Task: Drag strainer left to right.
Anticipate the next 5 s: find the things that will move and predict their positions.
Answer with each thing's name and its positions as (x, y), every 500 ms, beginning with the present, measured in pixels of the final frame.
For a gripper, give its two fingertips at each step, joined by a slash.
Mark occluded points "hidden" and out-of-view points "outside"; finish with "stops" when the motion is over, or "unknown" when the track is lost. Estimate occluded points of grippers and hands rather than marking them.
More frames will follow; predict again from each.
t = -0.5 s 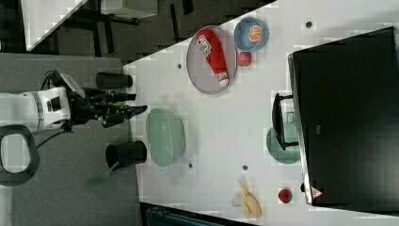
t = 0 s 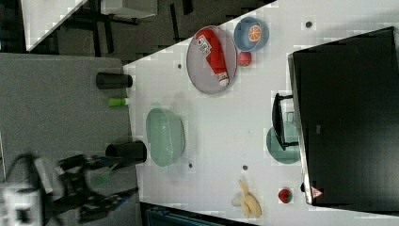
green oval strainer: (166, 137) (166, 137) (166, 137) (166, 137) (168, 137) (170, 137) (173, 134) (180, 132) (193, 132) (206, 133) (219, 132)
black robot gripper: (127, 160)/(138, 189) (132, 154)/(141, 179) (137, 148)/(144, 170) (143, 142)/(149, 161) (161, 133)/(167, 154) (175, 126)/(182, 149) (176, 123)/(181, 147) (184, 120)/(189, 144) (199, 121)/(202, 147) (215, 120)/(216, 148) (230, 118)/(232, 148)

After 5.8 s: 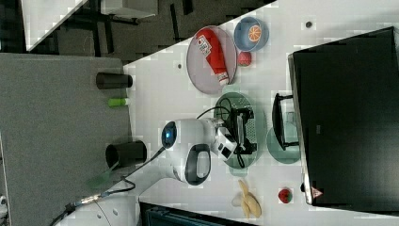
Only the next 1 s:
black robot gripper: (252, 115)/(256, 147) (203, 126)/(211, 155) (153, 136)/(167, 163)

